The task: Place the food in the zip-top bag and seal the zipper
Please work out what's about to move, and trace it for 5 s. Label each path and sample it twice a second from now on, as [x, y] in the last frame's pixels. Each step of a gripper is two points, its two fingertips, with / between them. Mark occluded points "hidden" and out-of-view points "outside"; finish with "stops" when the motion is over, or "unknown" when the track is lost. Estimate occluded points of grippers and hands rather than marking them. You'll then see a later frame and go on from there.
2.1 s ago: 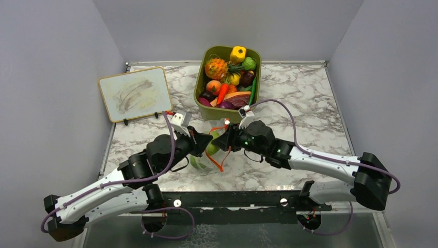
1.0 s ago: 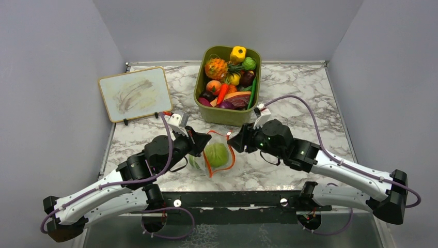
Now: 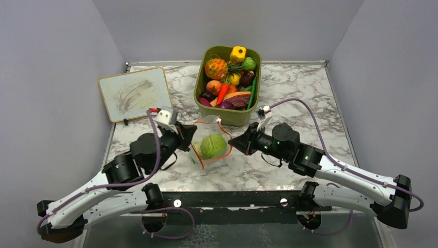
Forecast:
clear zip-top bag with orange zipper: [209, 143] [196, 142] [206, 152] [212, 158] stops
green cabbage: [214, 146] [197, 145] [206, 154] [211, 160] [210, 162] stops
small pale green vegetable: [196, 151] [177, 153] [187, 158] [194, 162] hidden hidden hidden hidden hidden hidden hidden
robot's left gripper: [196, 126]/[196, 126] [190, 123]/[190, 123] [207, 140]/[208, 140] [212, 141]/[212, 141] [211, 145]/[211, 145] stops
robot's right gripper: [229, 141]/[229, 141] [218, 141]/[218, 140] [227, 144]/[229, 144] [232, 120]/[239, 117] [228, 91]/[240, 87] [225, 66]/[244, 63] [224, 55]/[242, 56] [228, 55]/[242, 56] [231, 54]/[240, 55] [228, 54]/[242, 56] [226, 49]/[241, 52]

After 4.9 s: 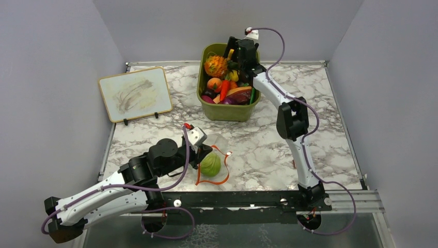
robot's right gripper: [225, 49]/[241, 52] [228, 52]/[240, 54] [232, 57]/[235, 57] [224, 42]/[241, 43] [222, 48]/[239, 48] [224, 48]/[241, 49] [224, 49]/[241, 53] [227, 51]/[236, 53] [228, 52]/[234, 53] [235, 47]/[236, 48] [226, 42]/[241, 43]

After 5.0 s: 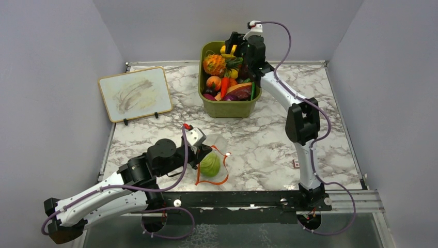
clear zip-top bag with orange zipper: [211, 160] [211, 160] [211, 160] [211, 160] [212, 159] [213, 159] [212, 158] [212, 158] [211, 157] [211, 154] [209, 151]
green cabbage: [209, 164] [210, 165] [210, 164] [211, 164] [213, 164] [213, 164] [212, 164] [212, 163] [211, 162] [211, 158] [211, 155]
orange toy pineapple: [219, 65] [219, 65] [219, 65] [219, 65] [218, 65] [217, 65] [216, 66] [216, 67] [223, 75] [241, 104] [244, 137]
robot's left gripper: [212, 148]/[212, 148] [213, 149]/[213, 149] [212, 148]/[212, 148] [212, 147]/[212, 147] [211, 147]/[211, 147] [211, 146]/[212, 146] [210, 145]/[210, 145] [210, 145]/[210, 145] [208, 142]/[208, 142] [209, 138]/[209, 138] [210, 131]/[210, 132]
robot's right gripper: [226, 42]/[241, 43] [220, 52]/[234, 52] [217, 59]/[229, 50] [215, 71]/[224, 55] [214, 75]/[221, 59] [214, 74]/[219, 59] [215, 72]/[218, 64] [216, 73]/[220, 64] [226, 83]/[231, 75] [245, 109]/[250, 100] [250, 140]/[252, 130]

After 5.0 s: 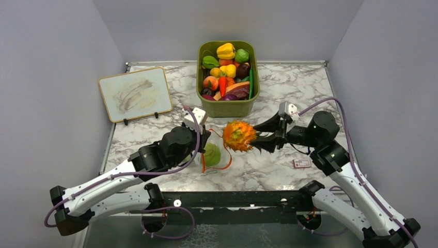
green cabbage: [211, 155] [212, 151] [215, 151] [217, 149] [218, 147] [218, 147] hidden hidden hidden hidden hidden
orange toy pineapple: [244, 137] [239, 150] [233, 150] [233, 151] [233, 152] [232, 151] [232, 153] [228, 155] [224, 158] [220, 160] [226, 154]
small pale green vegetable: [185, 160] [188, 157] [188, 156] [188, 157] [188, 158] [188, 158] hidden hidden hidden hidden [204, 148]
robot's left gripper: [210, 132]/[210, 132] [212, 128]/[212, 128] [215, 128]/[215, 128] [218, 132]/[218, 132] [219, 131]/[219, 131] [222, 134]/[222, 134] [226, 139]/[226, 139] [228, 142]/[229, 143] [226, 143]/[227, 143] [222, 137]/[222, 137] [221, 130]/[221, 130]
robot's right gripper: [250, 140]/[252, 129] [245, 151]/[245, 142] [237, 148]/[239, 142] [236, 143]/[240, 139] [237, 149]/[240, 145] [234, 146]/[238, 143] [231, 146]/[237, 144] [229, 146]/[235, 147] [228, 141]/[233, 144] [235, 134]/[243, 133] [242, 149]/[248, 137]

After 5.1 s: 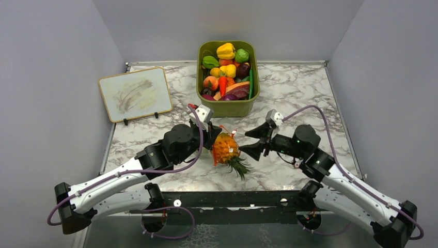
clear zip-top bag with orange zipper: [215, 145] [219, 138] [217, 130] [217, 126] [216, 136] [216, 143] [217, 142] [217, 139] [217, 136] [213, 140] [219, 132]
orange toy pineapple: [228, 152] [227, 148] [223, 138] [220, 135] [219, 138] [219, 141] [222, 141] [222, 142] [219, 144] [221, 145] [220, 142]
small pale green vegetable: [204, 148] [203, 141] [198, 137] [196, 135] hidden hidden hidden [197, 143] [193, 141] [192, 142] [188, 144]
robot's left gripper: [221, 128]/[221, 128] [220, 119]/[220, 119] [214, 107]/[214, 107] [213, 104]/[213, 104] [216, 113]/[216, 113] [225, 124]/[225, 124] [223, 126]/[224, 126] [219, 126]/[219, 126] [222, 129]/[222, 129] [222, 130]/[222, 130] [225, 133]/[225, 133]
robot's right gripper: [239, 146]/[245, 133] [241, 165]/[242, 144] [241, 165]/[243, 144] [236, 158]/[240, 140] [236, 144]/[236, 143] [229, 137]/[229, 136] [233, 136]/[233, 135] [229, 150]/[229, 149] [227, 150]/[227, 149] [229, 148]/[230, 147] [223, 150]/[223, 150]

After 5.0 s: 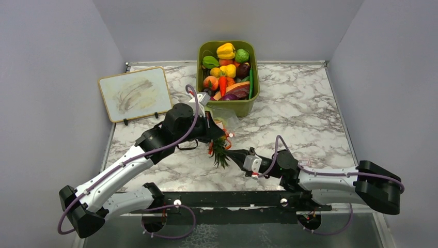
clear zip-top bag with orange zipper: [219, 132] [214, 140] [210, 147] [209, 148] [210, 143] [210, 142] [211, 140] [211, 139] [210, 139] [221, 135] [212, 137]
green cabbage: hidden hidden hidden hidden hidden hidden hidden hidden hidden [228, 150] [215, 135]
orange toy pineapple: [220, 142] [219, 144] [217, 146] [218, 147] [220, 147] [220, 146] [220, 144] [220, 144] [219, 143] [208, 140] [208, 142]
small pale green vegetable: [188, 144] [186, 145] [184, 147] [188, 146] [194, 145] [196, 146] [198, 146] [198, 146] [196, 146] [217, 157] [197, 154]
robot's left gripper: [225, 133]/[225, 133] [224, 134]/[224, 135] [220, 137]/[220, 137] [221, 131]/[221, 131] [218, 125]/[218, 125] [215, 121]/[215, 121] [215, 120]/[215, 120] [212, 119]/[212, 119] [211, 119]/[211, 119] [208, 118]/[208, 118] [204, 124]/[204, 124]
robot's right gripper: [224, 150]/[224, 150] [224, 146]/[224, 145] [224, 140]/[224, 140] [221, 141]/[226, 132] [232, 149]/[240, 141] [242, 148]/[249, 142] [231, 155]/[238, 150] [233, 148]/[233, 148] [229, 149]/[231, 149] [221, 139]/[222, 139] [221, 136]/[222, 136]

